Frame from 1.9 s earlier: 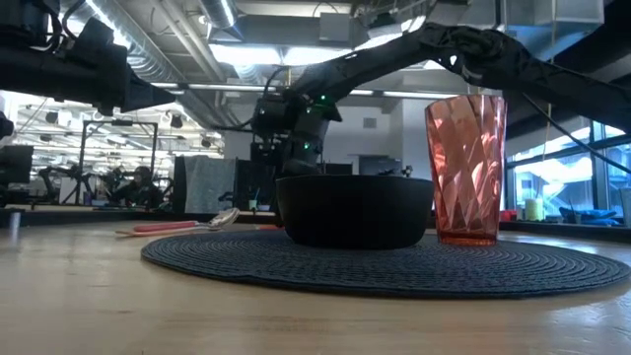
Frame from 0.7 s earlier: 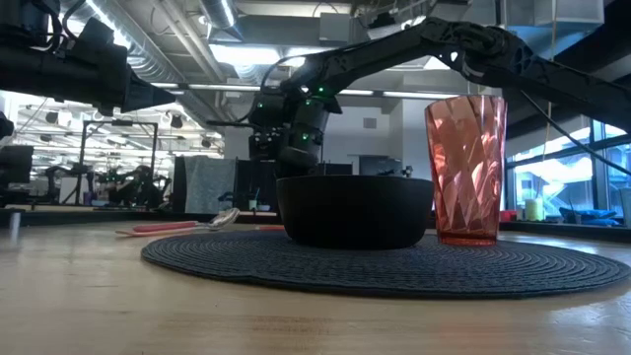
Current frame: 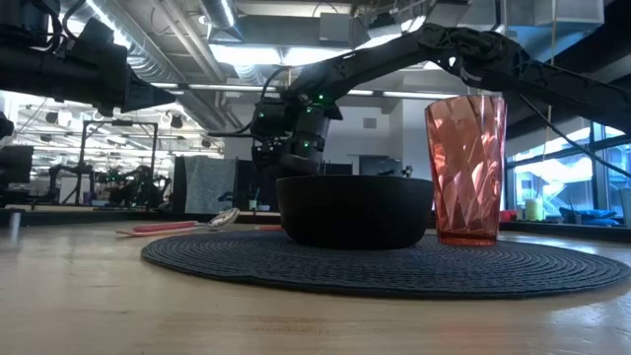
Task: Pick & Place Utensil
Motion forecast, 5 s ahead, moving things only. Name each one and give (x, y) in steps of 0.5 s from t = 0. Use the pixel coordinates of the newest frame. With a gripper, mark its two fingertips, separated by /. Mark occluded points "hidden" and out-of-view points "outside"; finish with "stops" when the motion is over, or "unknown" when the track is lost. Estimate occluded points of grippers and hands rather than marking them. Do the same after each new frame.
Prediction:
red straw: (308, 228) (308, 228) (313, 228) (315, 228) (312, 226) (335, 128) (379, 6) hidden (446, 22) (440, 57) (444, 106)
robot's left gripper: (175, 100)/(175, 100) (174, 103)/(175, 103) (172, 101)/(172, 101) (172, 94)/(173, 94) (172, 87)/(173, 87) (172, 87)/(173, 87) (174, 69)/(174, 69) (178, 97)/(178, 97) (179, 88)/(179, 88) (177, 68)/(177, 68) (176, 68)/(176, 68)
robot's right gripper: (273, 220)/(274, 222) (264, 215)/(266, 215) (285, 218)/(288, 219) (298, 226)/(300, 225) (296, 227)/(296, 227) (280, 118)/(280, 118) outside outside outside outside (428, 51)/(428, 51)

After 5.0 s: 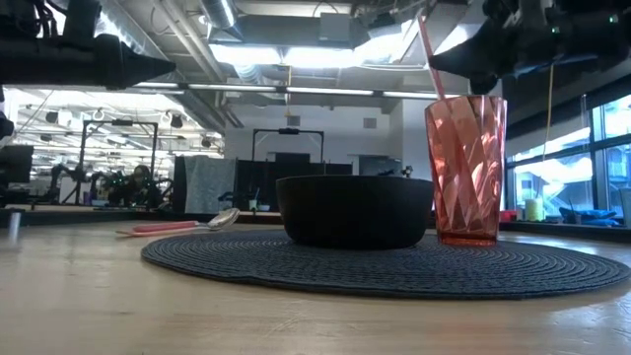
red straw: (444, 106) (448, 129) (437, 132) stops
robot's left gripper: (176, 68)/(176, 68) (176, 66)/(176, 66) (176, 66)/(176, 65) (176, 66)/(176, 66) (176, 66)/(176, 66) (176, 65)/(176, 65) (174, 55)/(175, 55) (177, 55)/(177, 55) (206, 101)/(206, 101) (222, 147)/(222, 147) (218, 192)/(218, 192)
robot's right gripper: (428, 51)/(428, 51) (431, 73)/(431, 74) (437, 52)/(432, 64) outside outside (515, 24)/(514, 24) (507, 51)/(507, 51) (504, 57)/(503, 58) stops

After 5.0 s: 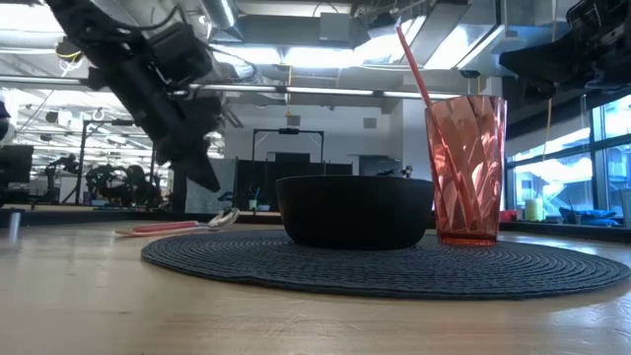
orange-handled spoon: (183, 227) (183, 227) (183, 227) (183, 227) (183, 227) (183, 228) (183, 227) (180, 222) (222, 179) (274, 126) (316, 143)
robot's left gripper: (218, 192)/(218, 192) (209, 207)/(209, 207) (204, 225)/(209, 226) (218, 205)/(223, 208) (197, 221)/(201, 227) (194, 241)/(195, 245) (196, 243)/(196, 244) (200, 224)/(200, 224) (209, 210)/(209, 210) (286, 126)/(286, 126) (324, 138)/(324, 138)
robot's right gripper: (503, 59)/(503, 59) (503, 62)/(503, 63) (503, 63)/(503, 64) (503, 67)/(502, 67) (503, 69)/(502, 70) (503, 70)/(502, 70) (503, 70)/(502, 70) (503, 70)/(502, 70) (503, 70)/(502, 70) (503, 70)/(502, 70) (503, 76)/(503, 76)

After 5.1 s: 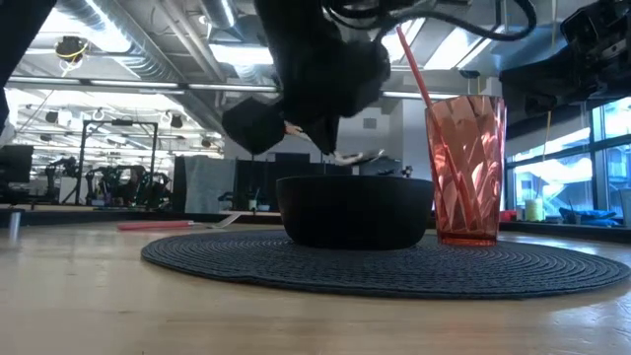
orange-handled spoon: (327, 148) (339, 181) (344, 191) (349, 197) stops
black bowl: (355, 211) (355, 211) (360, 211) (365, 212) stops
robot's left gripper: (328, 150)/(327, 150) (335, 166)/(335, 167) (341, 189)/(340, 190) (352, 173)/(342, 177) (318, 95)/(311, 100) (276, 65)/(276, 65) (237, 106)/(237, 106) (211, 88)/(211, 88) (204, 139)/(204, 139) (204, 177)/(208, 178) (201, 199)/(208, 201)

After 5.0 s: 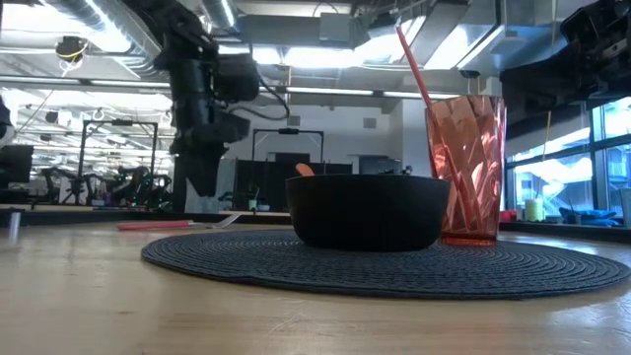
pink-handled fork: (177, 223) (177, 223) (177, 223) (181, 218) (190, 206) (200, 186) (242, 123) (276, 105) (308, 101) (318, 107) (309, 101)
robot's left gripper: (202, 197)/(209, 198) (191, 221)/(198, 224) (184, 237)/(189, 239) (189, 238)/(190, 239) (205, 210)/(205, 211) (216, 179)/(216, 179) (251, 120)/(251, 120) (273, 119)/(273, 119) (315, 98)/(315, 98) (318, 103)/(317, 103) (309, 86)/(309, 86)

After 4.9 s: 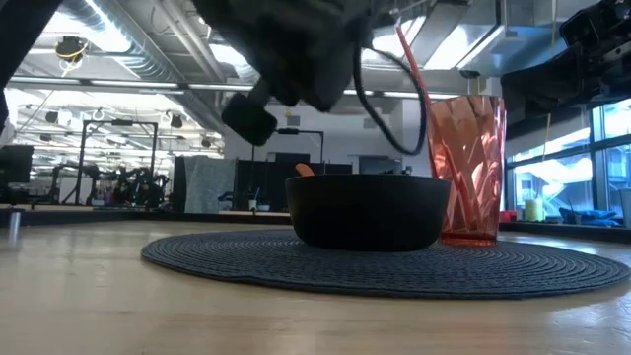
pink-handled fork: (308, 99) (314, 110) (321, 144) (323, 171) (323, 187) (319, 192) stops
robot's left gripper: (309, 92)/(309, 92) (320, 100)/(320, 100) (328, 129)/(328, 130) (329, 158)/(329, 158) (332, 175)/(332, 175) (333, 177)/(329, 180) (343, 122)/(337, 127) (245, 23)/(245, 23) outside outside (162, 17)/(162, 16)
robot's right gripper: (505, 81)/(504, 81) (504, 78)/(504, 79) (504, 79)/(504, 80) (504, 79)/(504, 79) (504, 79)/(504, 79) (504, 79)/(504, 79) (504, 79)/(504, 79) (504, 79)/(504, 79) (512, 50)/(511, 50) (515, 47)/(515, 47) (521, 44)/(520, 44)

